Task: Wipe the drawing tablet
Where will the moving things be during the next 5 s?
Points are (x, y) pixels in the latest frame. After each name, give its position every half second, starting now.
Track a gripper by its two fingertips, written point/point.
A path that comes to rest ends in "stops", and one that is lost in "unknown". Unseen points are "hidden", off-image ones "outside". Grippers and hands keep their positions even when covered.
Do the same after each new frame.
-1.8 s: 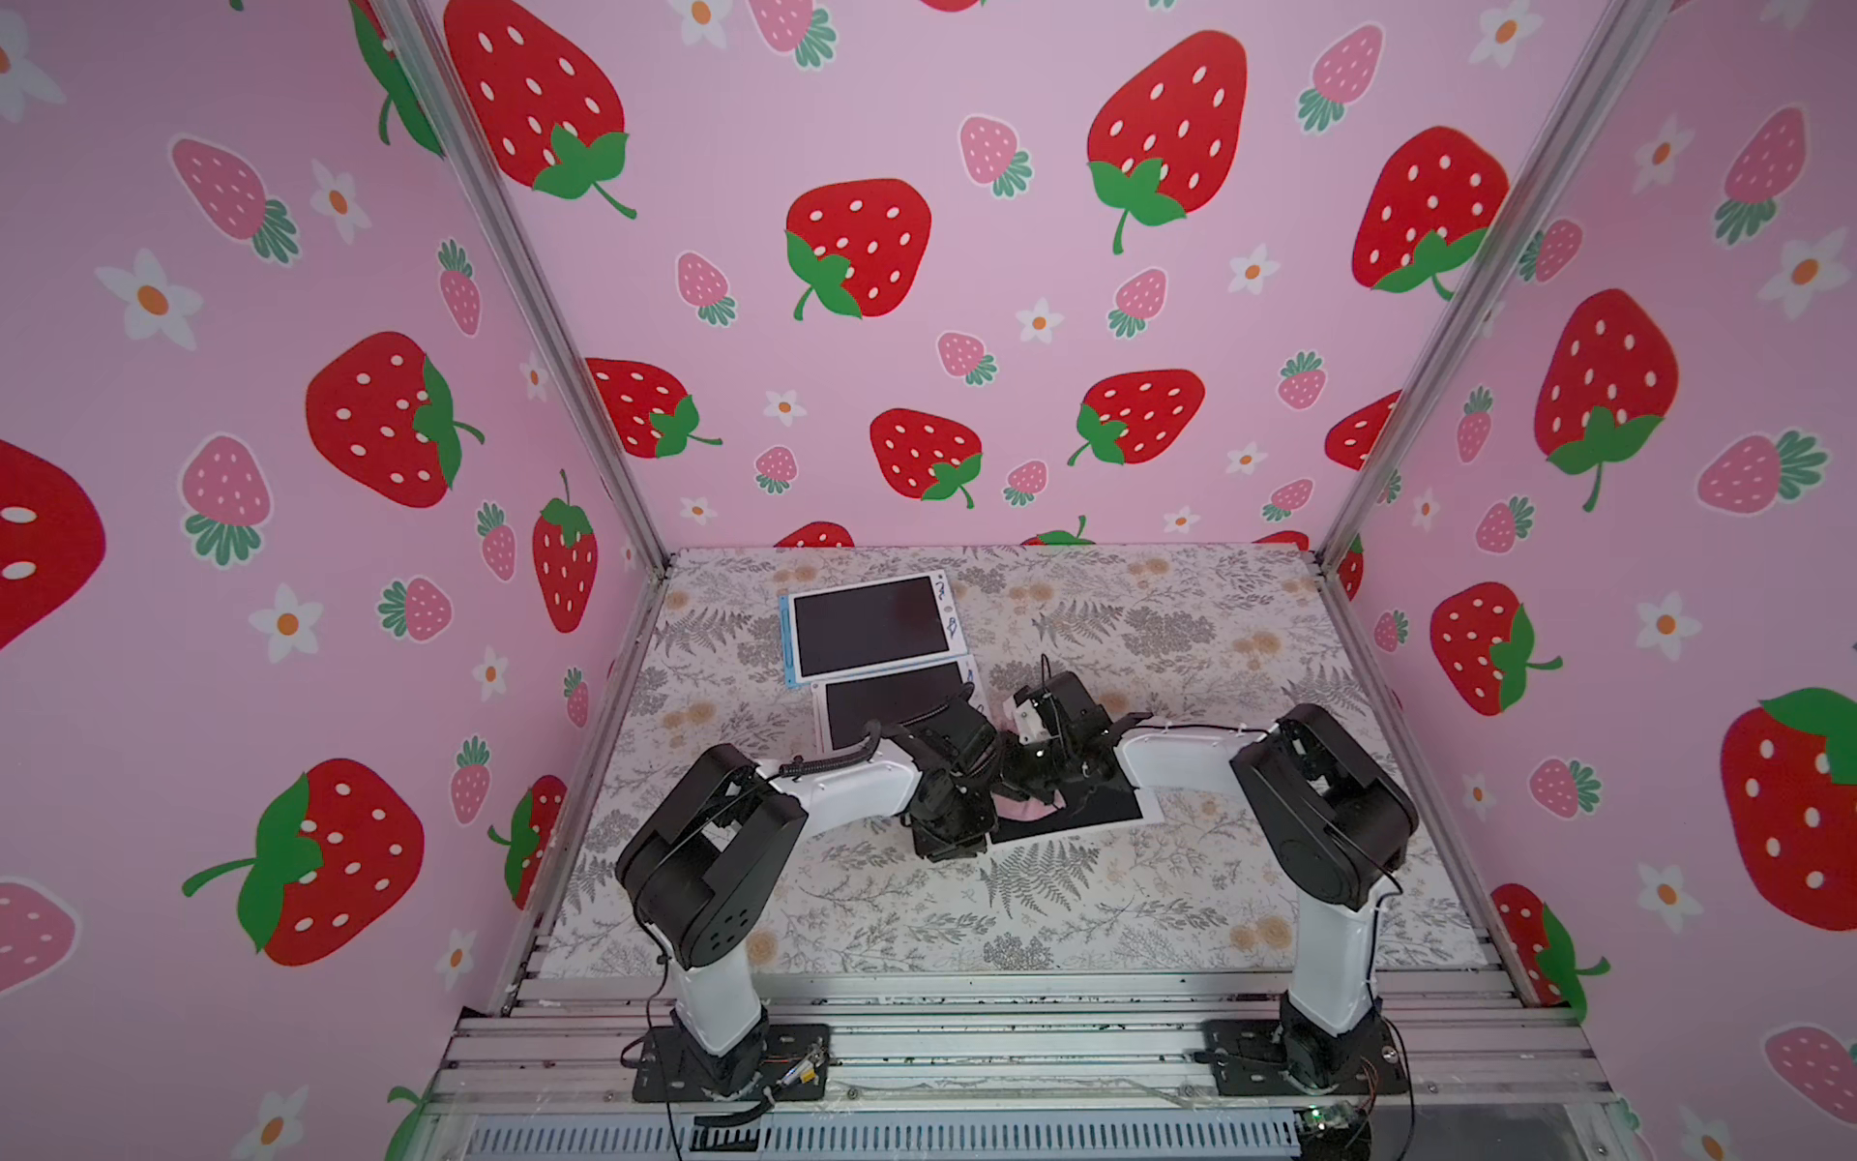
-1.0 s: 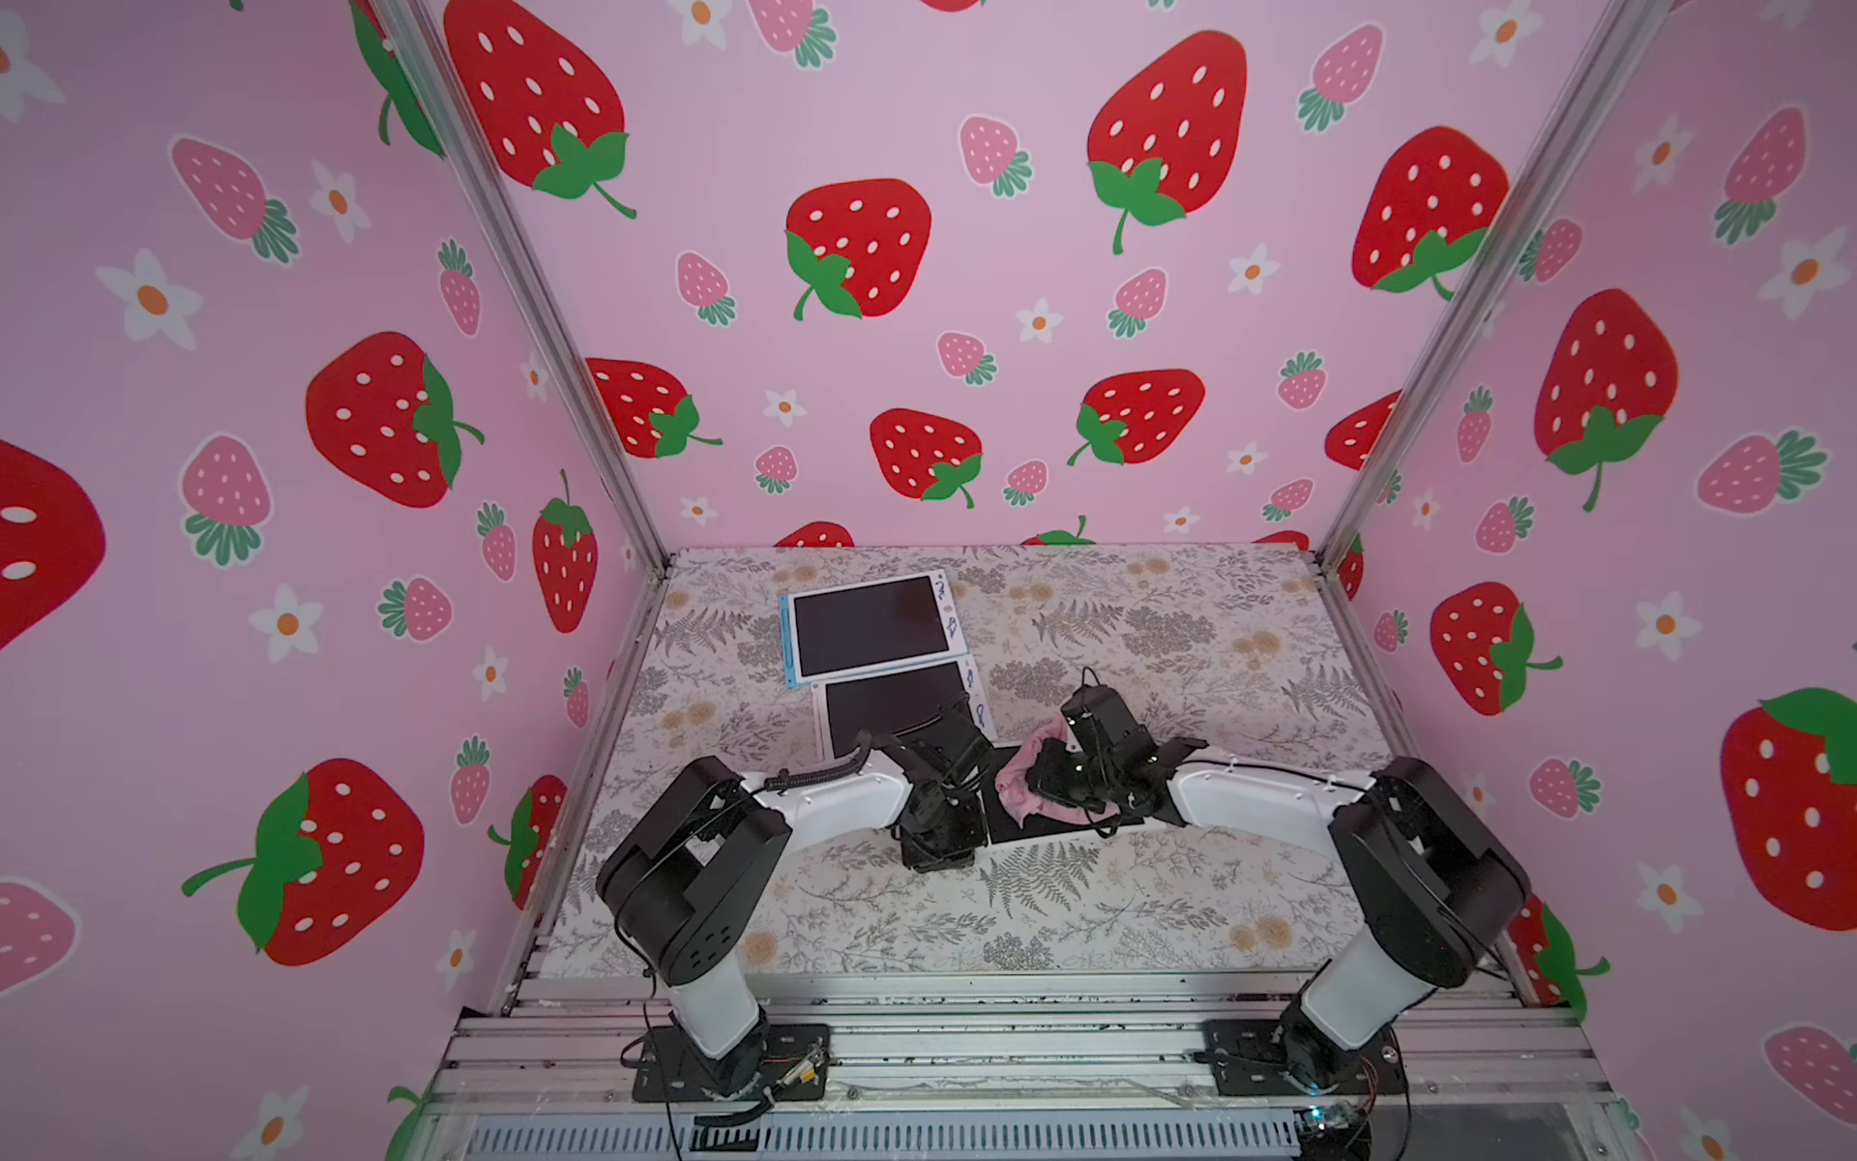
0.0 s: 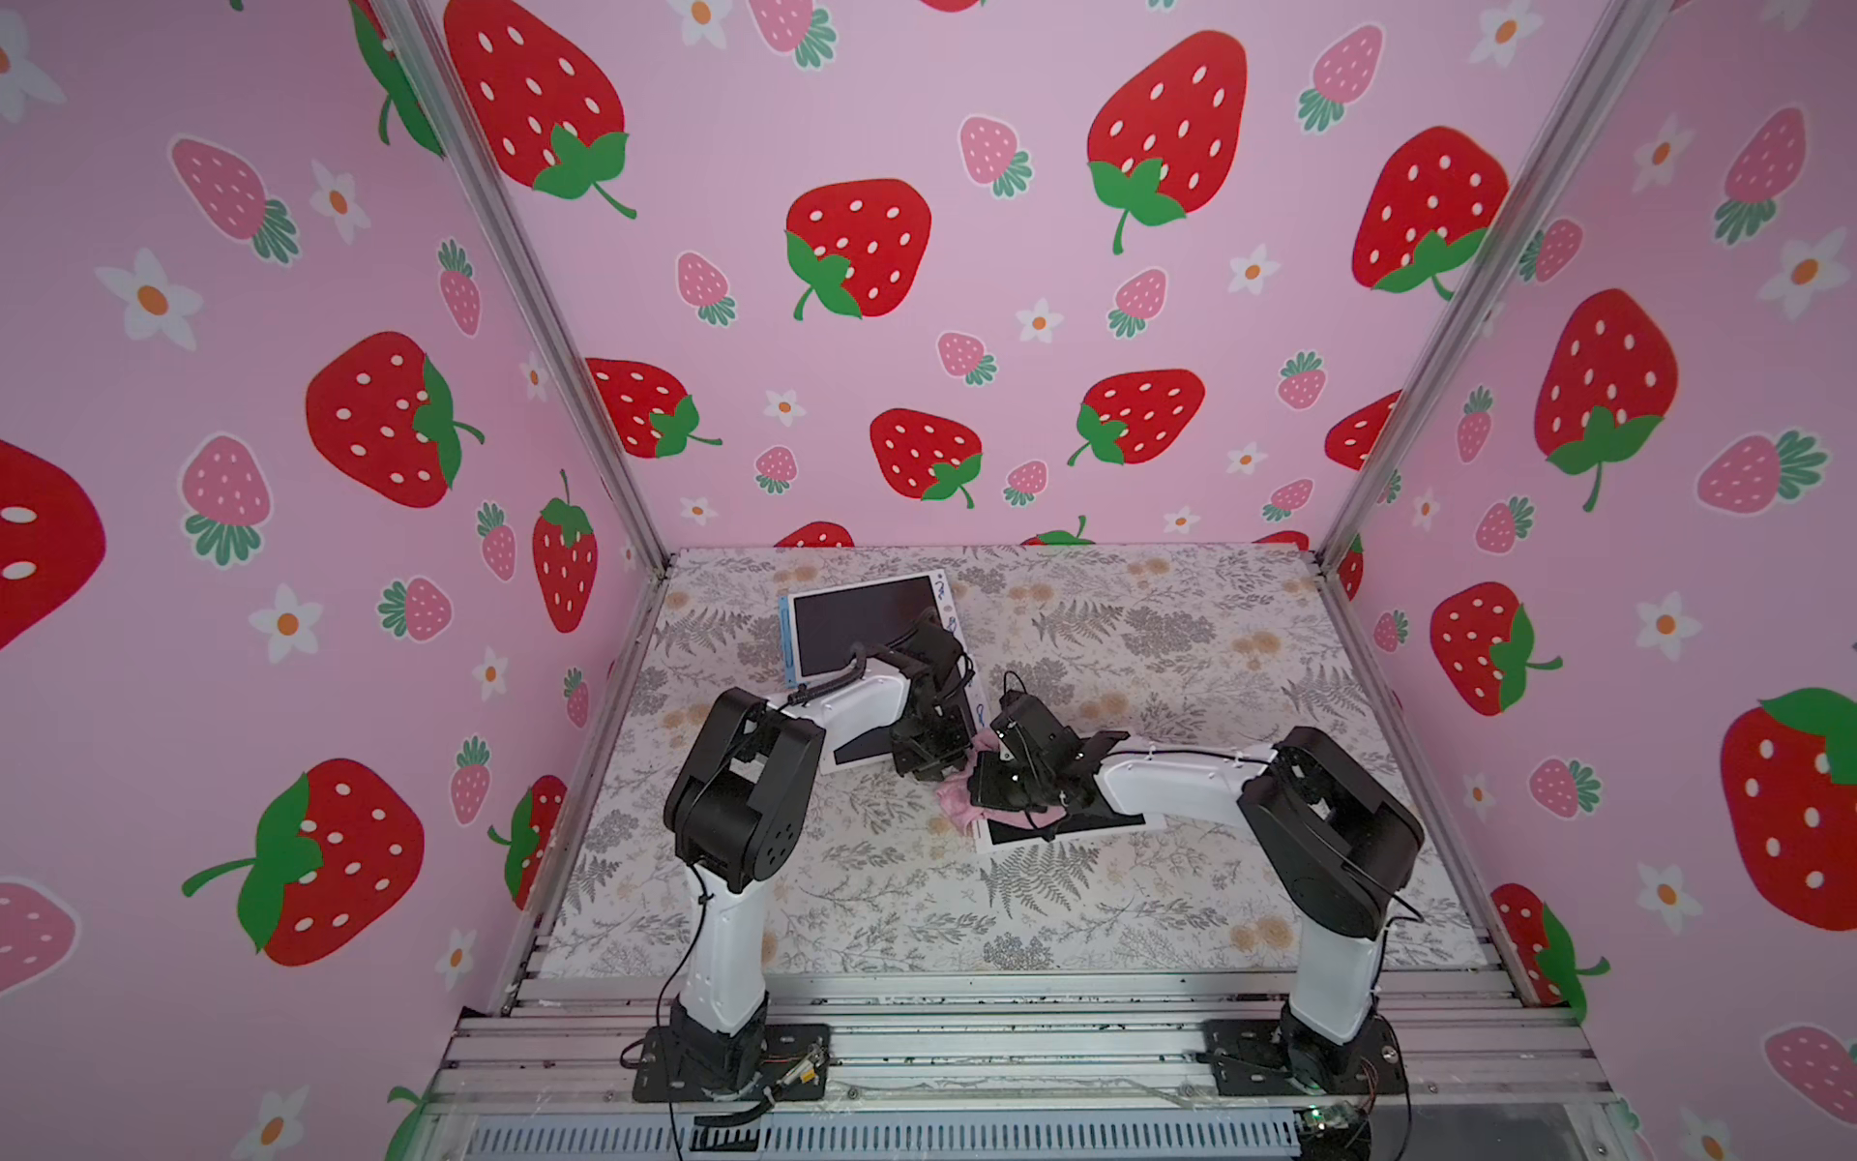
pink cloth: (978, 787) (997, 823) (1001, 833) (1001, 836) (1001, 840) (1003, 843) (1004, 847) stops
white-framed drawing tablet: (1059, 789) (1074, 816) (1077, 822) stops
left gripper: (917, 778)/(957, 772) (936, 780)/(974, 777) (942, 786)/(981, 784) (944, 793)/(984, 793) stops
right gripper: (972, 781)/(984, 801) (991, 822)/(1003, 845) (996, 833)/(1008, 856) (997, 836)/(1009, 860) (999, 840)/(1010, 863) (1001, 843)/(1011, 867) (1003, 847)/(1012, 870) stops

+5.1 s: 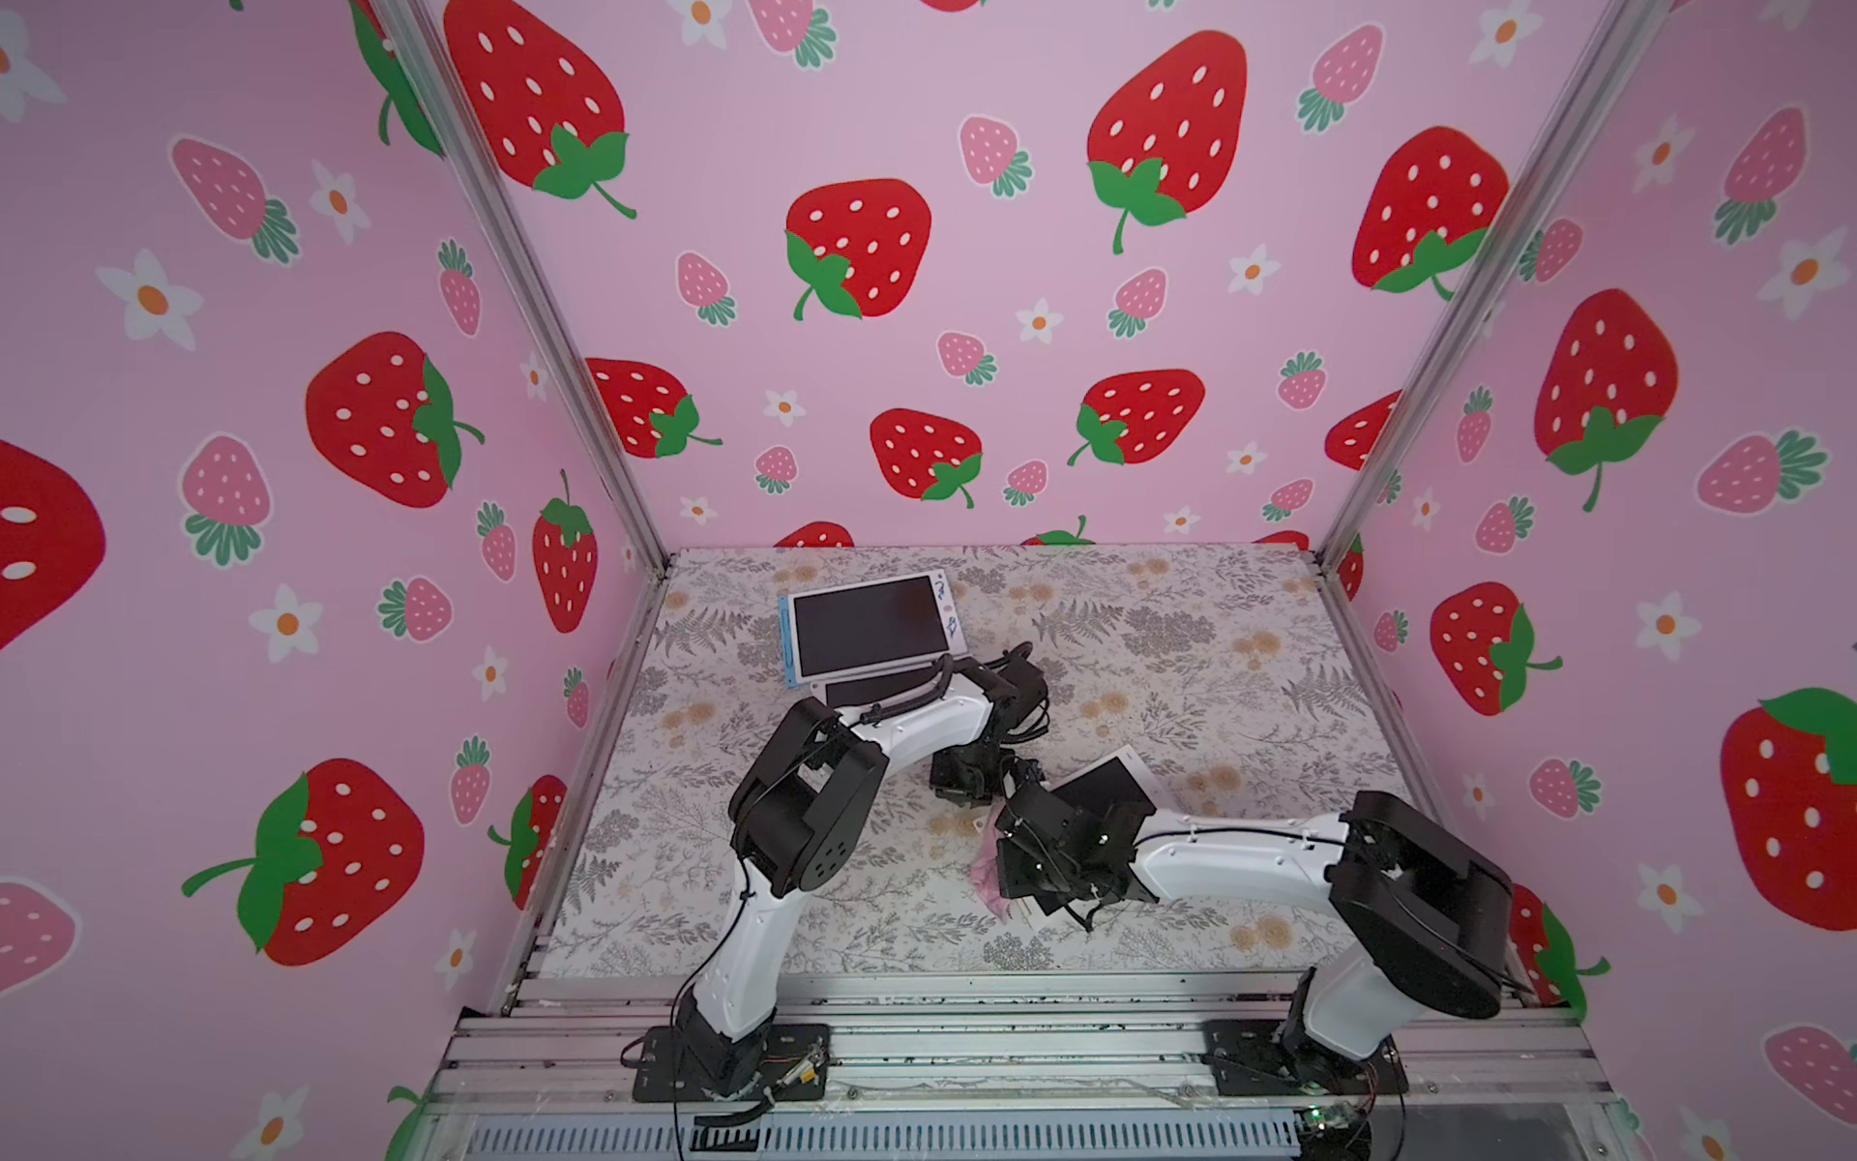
pink cloth: (1007, 865) (1004, 839) (1013, 841) (1044, 862) (1096, 900) (1104, 885) (1096, 885) stops
right gripper: (1001, 865)/(1010, 888) (998, 839)/(1010, 862) (1011, 841)/(1022, 864) (1045, 860)/(1055, 884) (1093, 891)/(1103, 916) (1074, 860)/(1093, 883) (1027, 860)/(1056, 881) stops

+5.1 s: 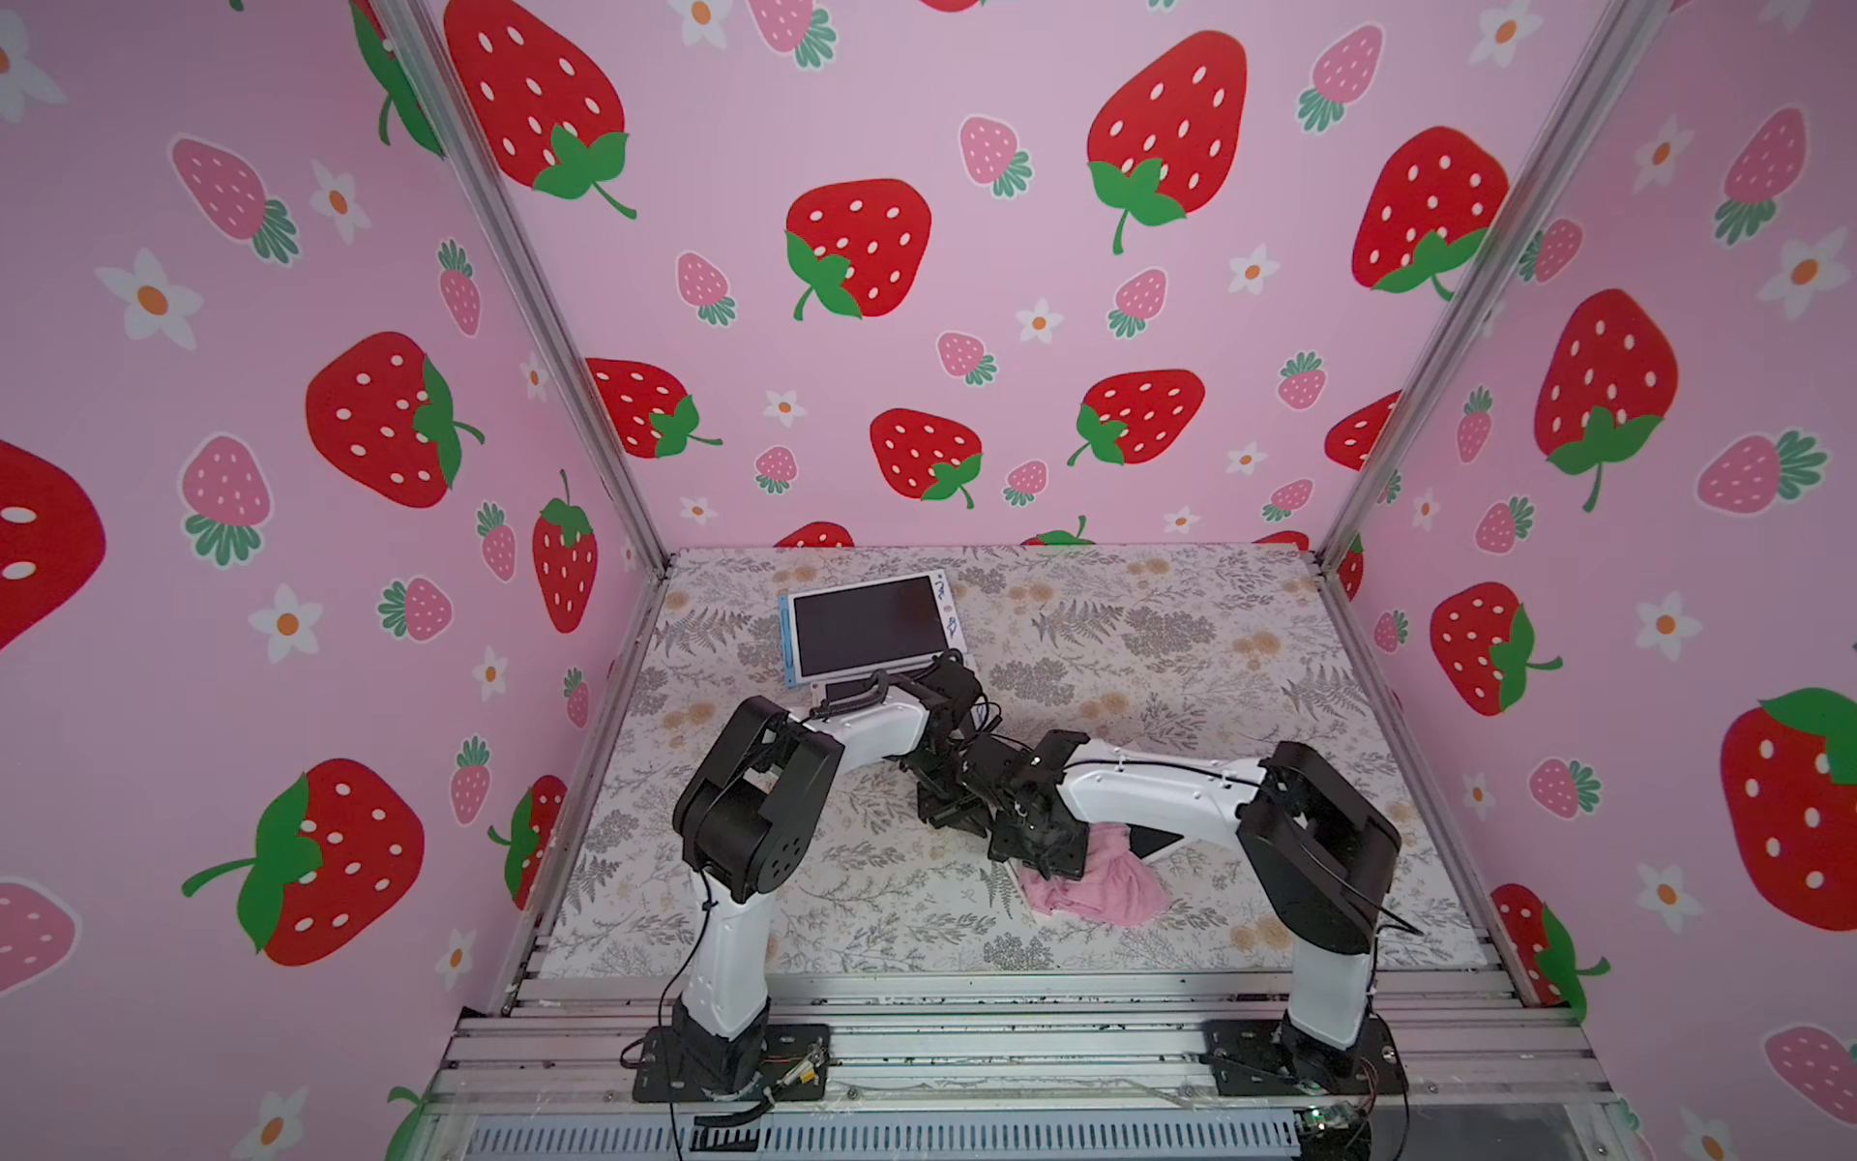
pink cloth: (1091, 877) (1091, 875) (1091, 874) (1079, 877) (1066, 872) (1056, 862) (1052, 852) (1044, 839) stops
left gripper: (940, 824)/(978, 830) (940, 824)/(978, 830) (940, 824)/(978, 830) (940, 824)/(978, 830) (940, 824)/(978, 830) (942, 823)/(980, 828) (945, 822)/(983, 825) (942, 804)/(982, 807) (933, 786)/(978, 787) (935, 808)/(985, 804) (968, 823)/(1016, 822)
right gripper: (1021, 856)/(1059, 877) (1020, 857)/(1058, 877) (1018, 859)/(1056, 877) (1024, 862)/(1059, 879) (1014, 855)/(1050, 871) (1008, 840)/(1045, 857) (1009, 827)/(1047, 848) (1003, 815)/(1041, 840) (992, 806)/(1034, 837) (998, 794)/(1057, 843) (1054, 809)/(1106, 860)

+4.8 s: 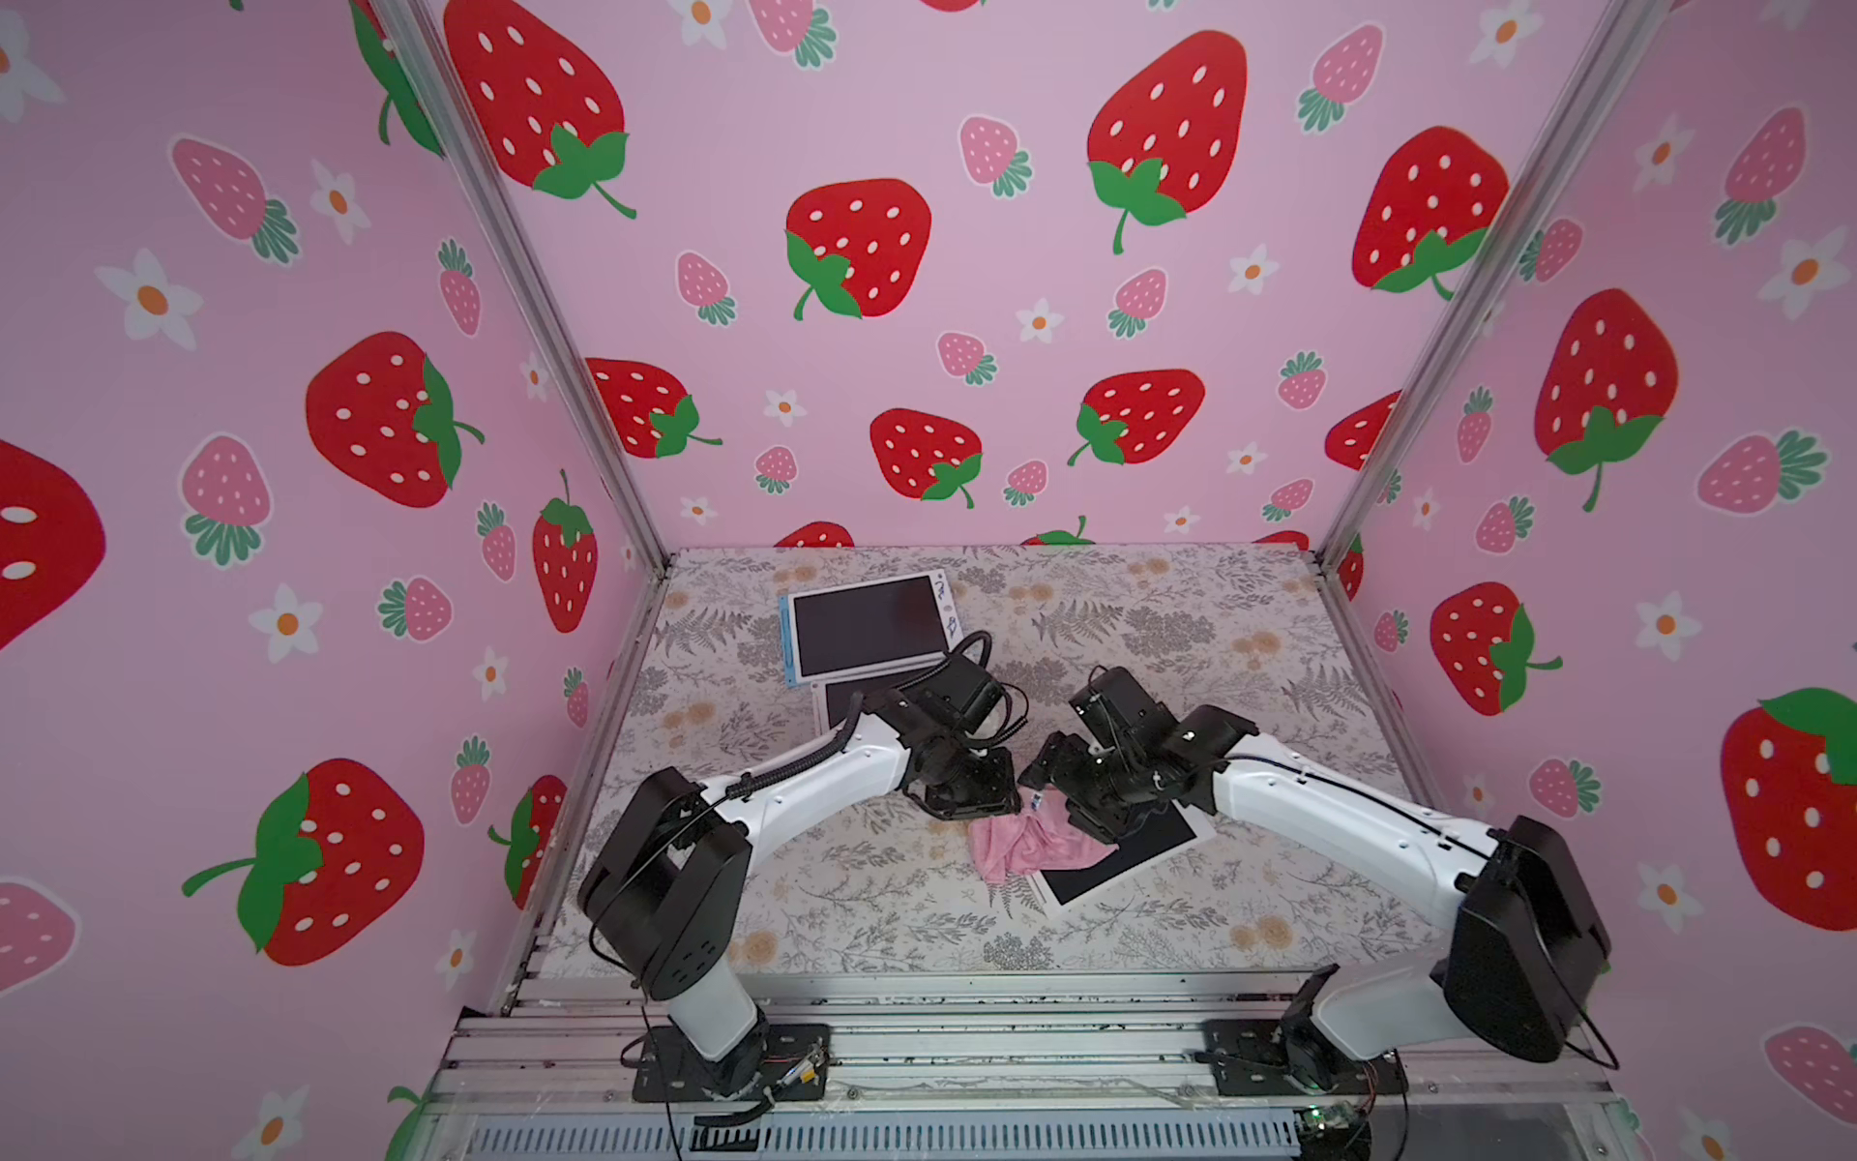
pink cloth: (1033, 836) (1036, 830) (1036, 828) (1036, 831) (1042, 854) (1072, 854) (1106, 836) (1095, 829) (1068, 827) stops
left gripper: (957, 819)/(1010, 813) (984, 830)/(1024, 836) (979, 830)/(1020, 836) (982, 837)/(1021, 842) (1001, 858)/(1038, 864) (1035, 850)/(1074, 856) (1072, 815)/(1111, 816) (1047, 811)/(1086, 814) (998, 821)/(1039, 827) (1004, 824)/(1045, 830) (1010, 836)/(1050, 842)
right gripper: (1024, 778)/(1085, 833) (1100, 856)/(1137, 900) (1079, 863)/(1117, 902) (1063, 871)/(1096, 903) (1057, 867)/(1087, 903) (1086, 852)/(1119, 892) (1120, 850)/(1157, 892) (1102, 849)/(1141, 893) (1065, 848)/(1105, 891) stops

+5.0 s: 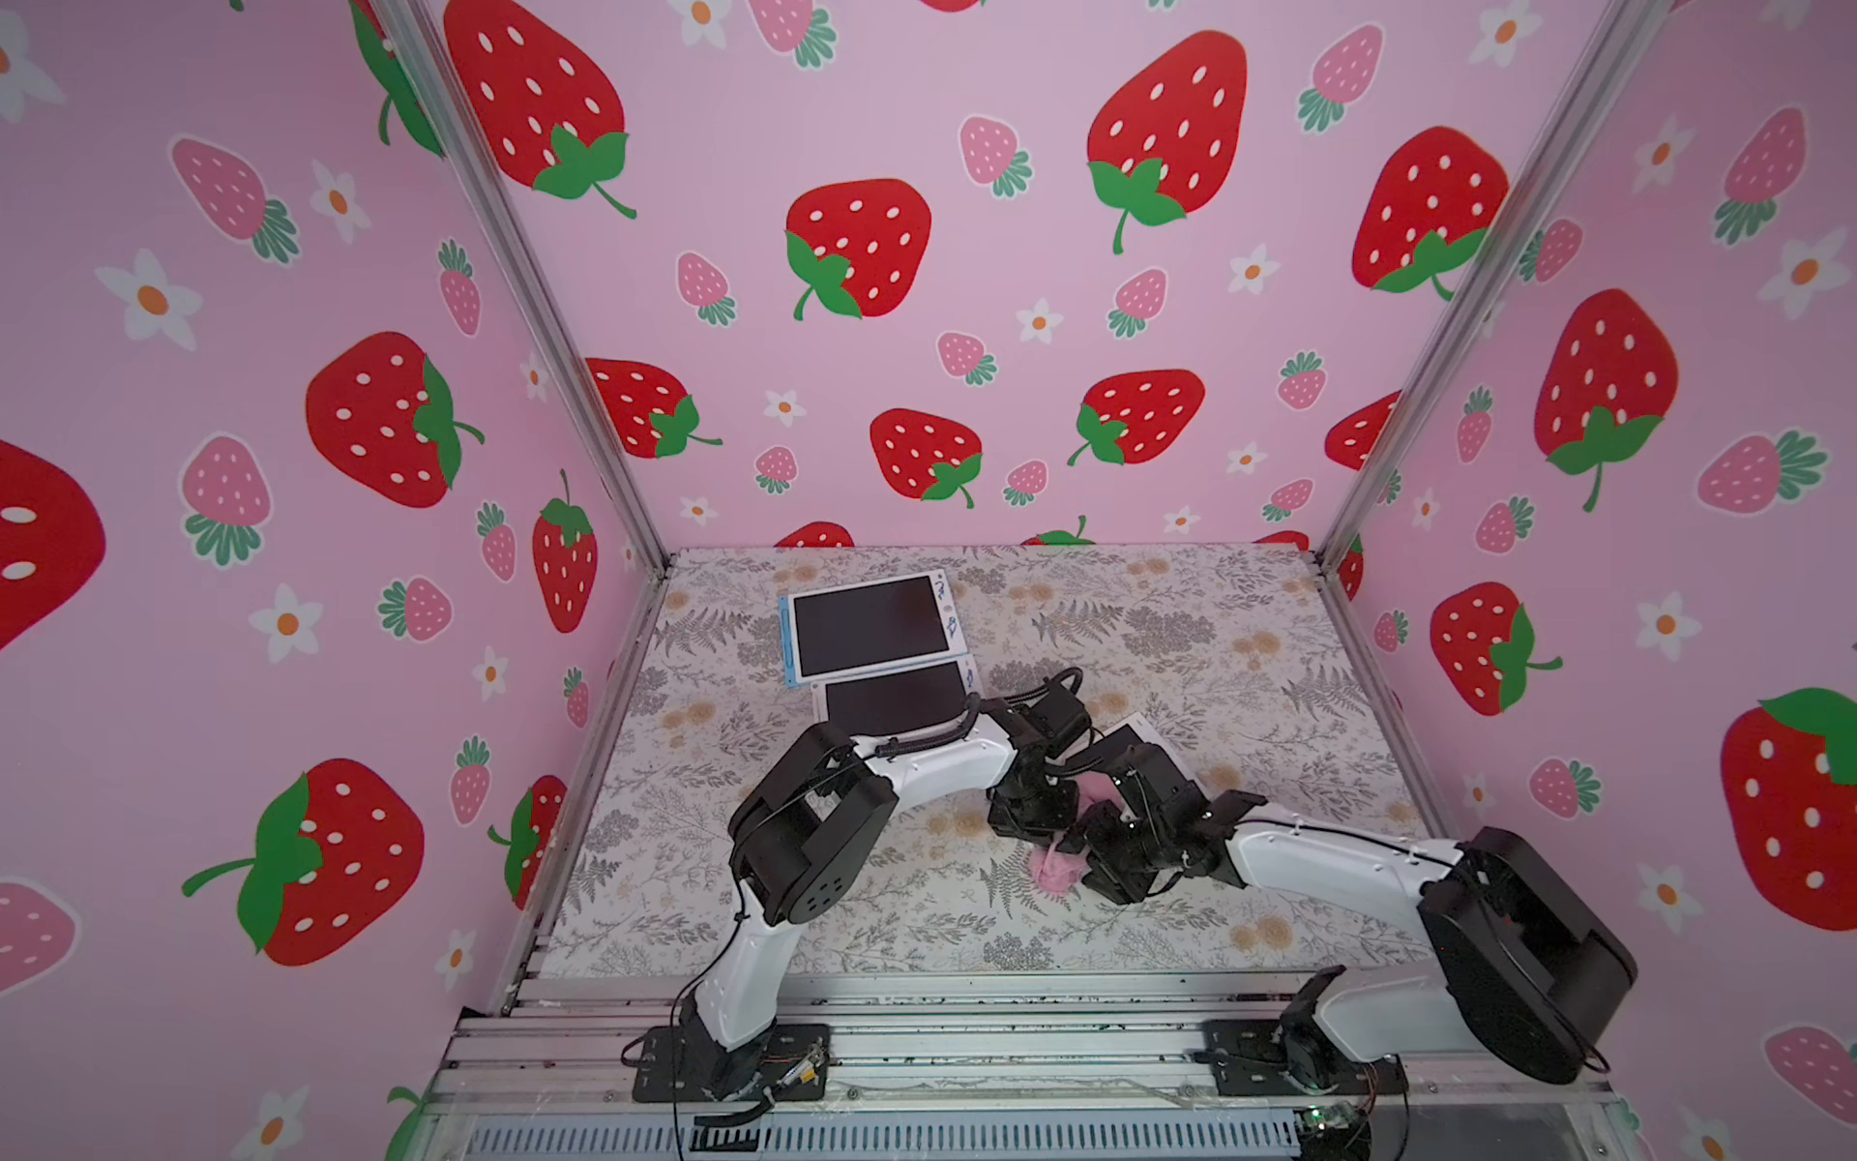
pink cloth: (1071, 830) (1059, 824) (1051, 818) (1045, 813) (1046, 815) (1053, 825) (1045, 825) (1018, 809) (1000, 798) (995, 802) (1011, 817)
white-framed drawing tablet: (1097, 795) (1091, 792) (1089, 792) (1088, 792) (1087, 792) (1080, 788) (1070, 785) (1056, 778) stops
left gripper: (1010, 836)/(1050, 842) (992, 821)/(1030, 827) (981, 805)/(1019, 813) (973, 794)/(1010, 802) (976, 802)/(1014, 811) (983, 823)/(1023, 832) (972, 825)/(1011, 835) (939, 792)/(979, 801) (920, 777)/(959, 783) (927, 787)/(965, 792) (953, 806)/(991, 814)
right gripper: (1059, 845)/(1097, 888) (1039, 839)/(1074, 882) (1034, 834)/(1070, 879) (1029, 830)/(1067, 877) (1030, 830)/(1066, 877) (1042, 828)/(1069, 881) (1033, 826)/(1064, 877) (1025, 826)/(1063, 874) (1039, 827)/(1082, 867) (1032, 819)/(1073, 853) (1027, 813)/(1059, 849)

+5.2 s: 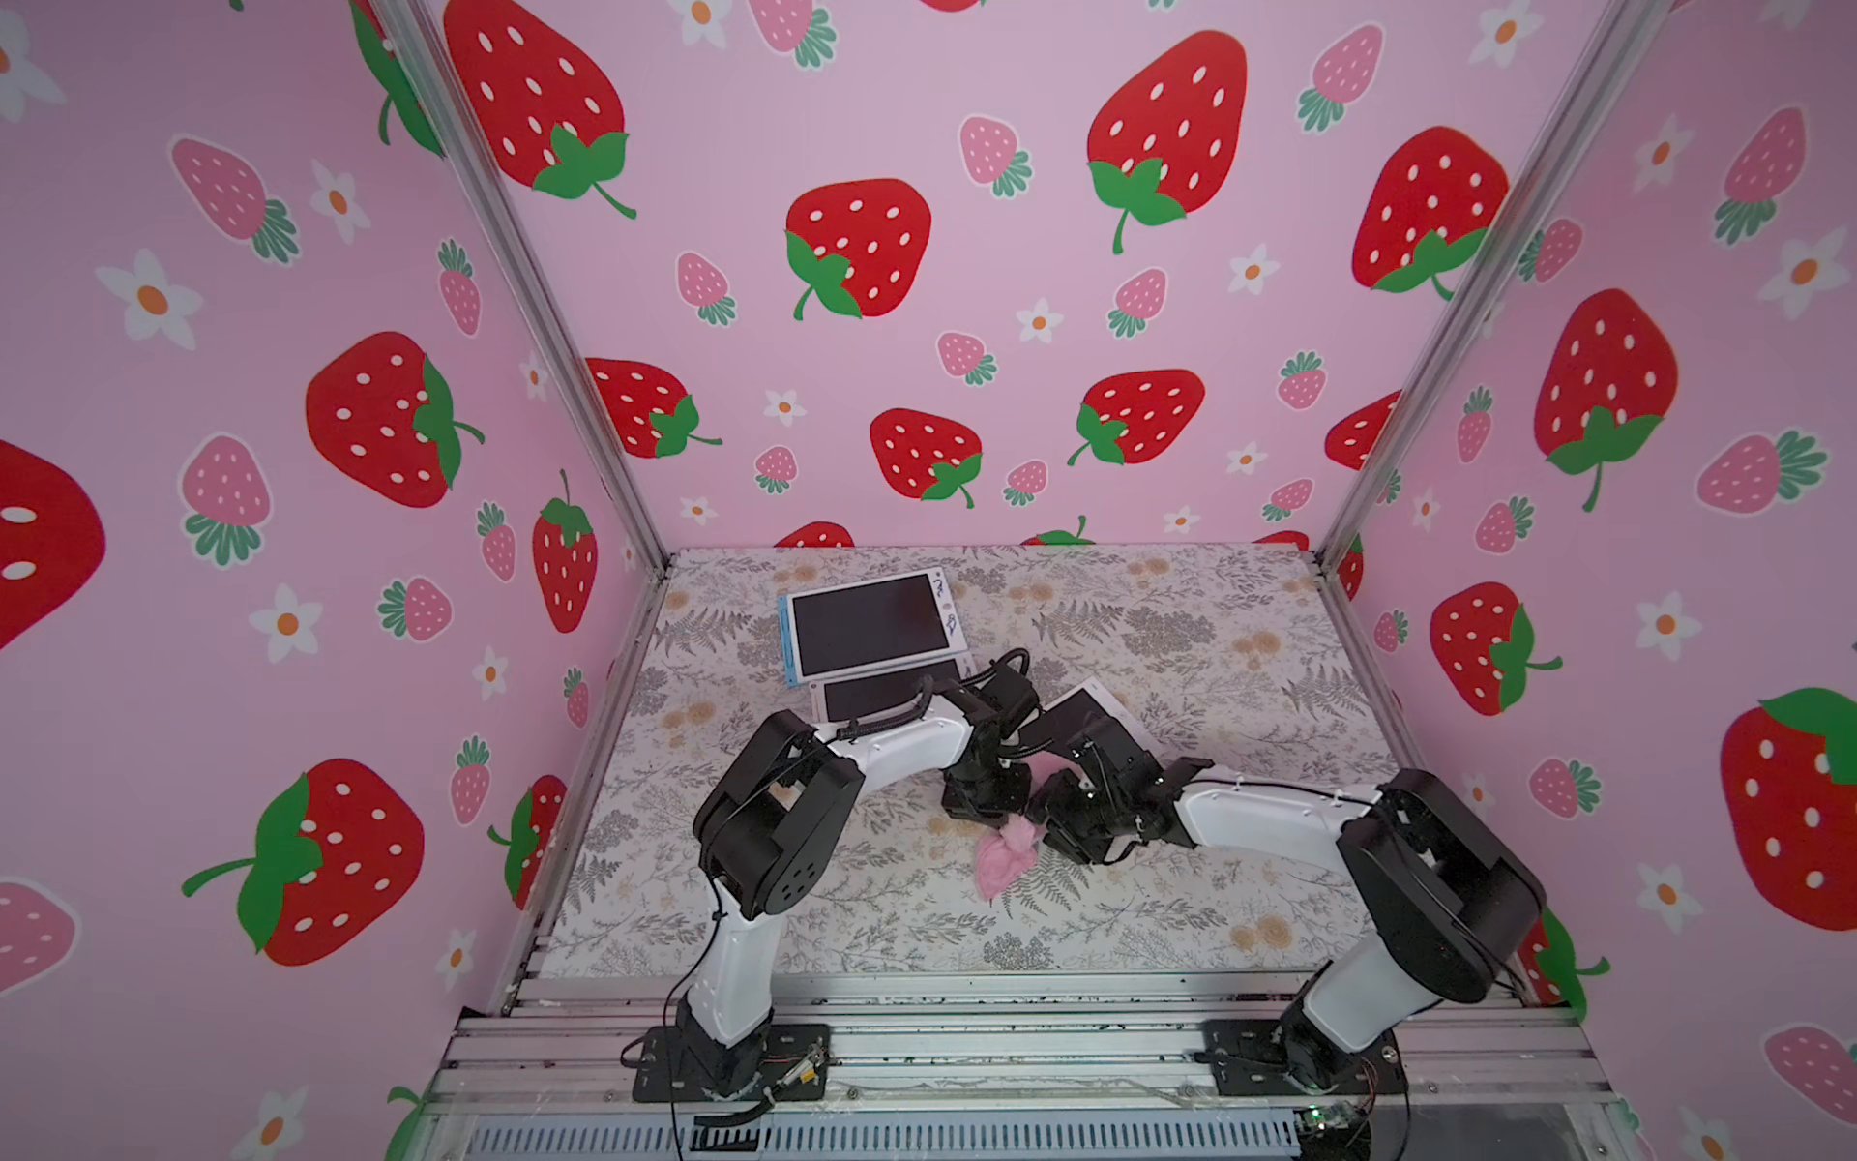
pink cloth: (1021, 824) (1065, 819) (1079, 821) (1079, 821) (1070, 821) (1061, 821) (1053, 821) (1046, 813) (1025, 802) stops
left gripper: (966, 816)/(1004, 824) (1018, 778)/(1062, 769) (938, 774)/(984, 774) (964, 786)/(1008, 786) (971, 827)/(1012, 832) (955, 805)/(997, 807) (934, 766)/(978, 763) (949, 770)/(989, 770) (946, 763)/(988, 763) (951, 757)/(993, 758) (963, 769)/(1004, 772)
right gripper: (1030, 813)/(1059, 850) (1094, 833)/(1132, 865) (1092, 813)/(1138, 849) (1140, 818)/(1184, 856) (1112, 811)/(1144, 837) (1077, 803)/(1101, 827) (1042, 795)/(1059, 819) (1041, 781)/(1060, 805) (1017, 774)/(1039, 797) (1017, 784)/(1040, 807) (1018, 789)/(1042, 813)

